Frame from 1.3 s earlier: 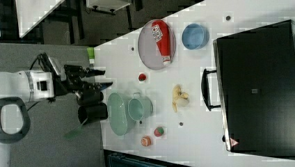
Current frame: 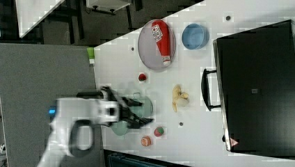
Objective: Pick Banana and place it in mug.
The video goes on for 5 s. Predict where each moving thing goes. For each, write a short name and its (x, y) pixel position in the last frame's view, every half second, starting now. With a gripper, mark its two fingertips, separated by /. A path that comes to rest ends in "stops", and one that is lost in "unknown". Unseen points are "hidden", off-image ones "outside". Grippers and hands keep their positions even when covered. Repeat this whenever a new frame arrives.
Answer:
robot gripper: (153, 119)/(143, 104) (168, 107)/(159, 101) (179, 100)/(172, 100) (186, 100)/(181, 99) (179, 98)/(175, 97) (169, 96)/(165, 95) (150, 100)/(146, 98) (130, 108)/(125, 105) (121, 112)/(116, 109) (112, 116)/(108, 114) (114, 115)/(107, 111)

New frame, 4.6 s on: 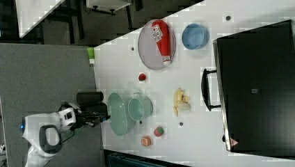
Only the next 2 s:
robot gripper: (111, 117)/(106, 114) (114, 115)/(107, 110) (118, 113)/(108, 106) (109, 111)/(99, 99) (95, 109)/(87, 91)

